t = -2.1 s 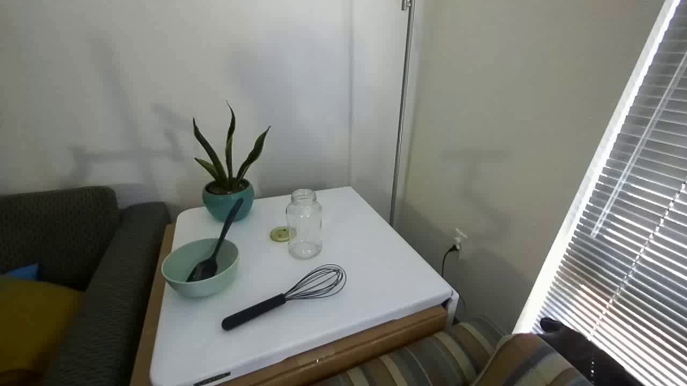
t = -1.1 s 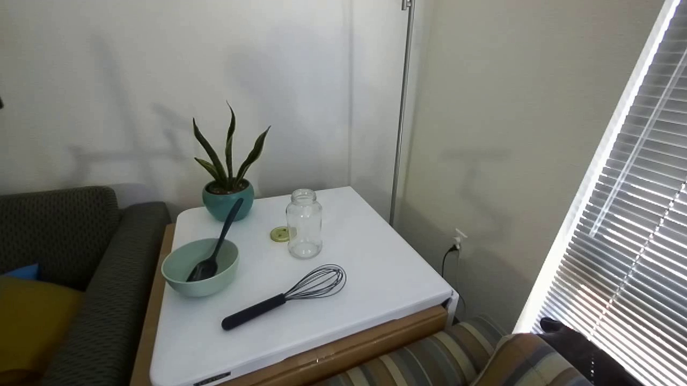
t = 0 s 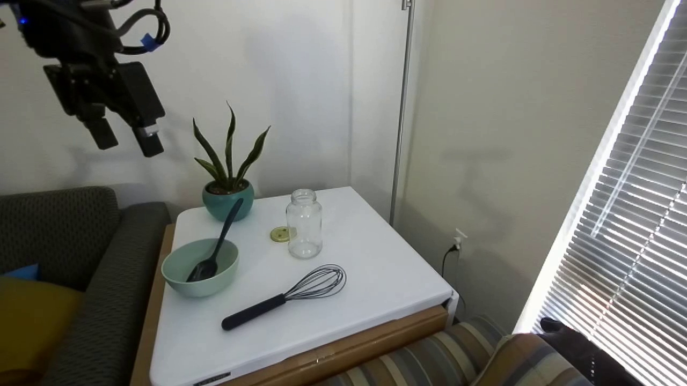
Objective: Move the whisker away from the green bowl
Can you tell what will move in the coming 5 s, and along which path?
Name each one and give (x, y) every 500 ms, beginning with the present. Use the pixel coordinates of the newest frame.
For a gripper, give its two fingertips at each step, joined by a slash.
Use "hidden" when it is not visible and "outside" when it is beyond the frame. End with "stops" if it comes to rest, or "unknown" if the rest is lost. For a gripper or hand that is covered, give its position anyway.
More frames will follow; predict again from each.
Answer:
black-handled wire whisk: (286, 296) (286, 296) (286, 296) (286, 296) (286, 296) (286, 296) (286, 296) (286, 296) (286, 296) (288, 297) (302, 280)
gripper: (157, 150)/(114, 144) (169, 149)/(134, 142) (231, 184)/(217, 165) (246, 255)/(238, 225) (245, 254)/(233, 224) (256, 269)/(242, 237) (258, 289)/(245, 256) (255, 316)/(242, 284) (252, 330)/(242, 299) (250, 329)/(245, 314) (258, 325)/(253, 317)

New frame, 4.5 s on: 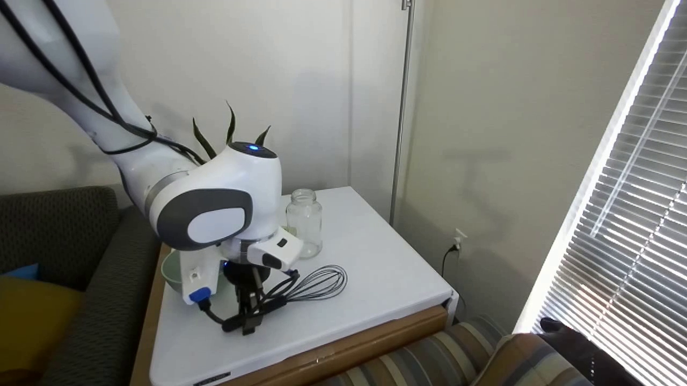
black-handled wire whisk: (287, 298) (301, 281) (316, 264) (328, 246) (329, 229) (335, 212) (355, 199) (359, 206) (363, 224) (369, 255) (370, 267)
gripper: (250, 329)/(245, 314) (256, 325)/(252, 317) (290, 298)/(282, 291) (313, 283)/(302, 281) (315, 277)/(302, 279) (337, 233)/(325, 235) (360, 227)/(348, 227) (363, 230)/(350, 230) (367, 249)/(355, 249) (370, 280)/(359, 279) (367, 299)/(357, 297)

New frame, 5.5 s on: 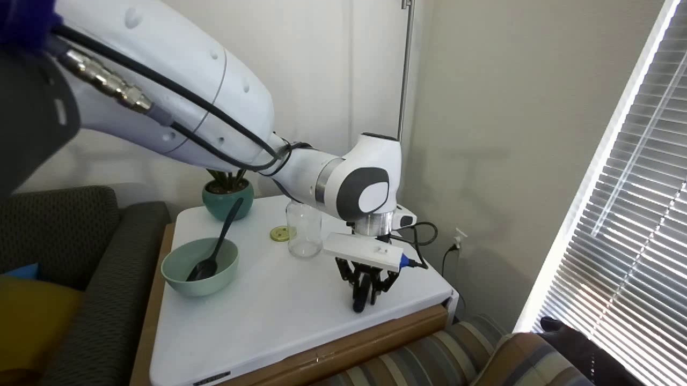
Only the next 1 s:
gripper: (371, 301)/(357, 297) (384, 283)/(351, 273) (385, 235)/(349, 225)

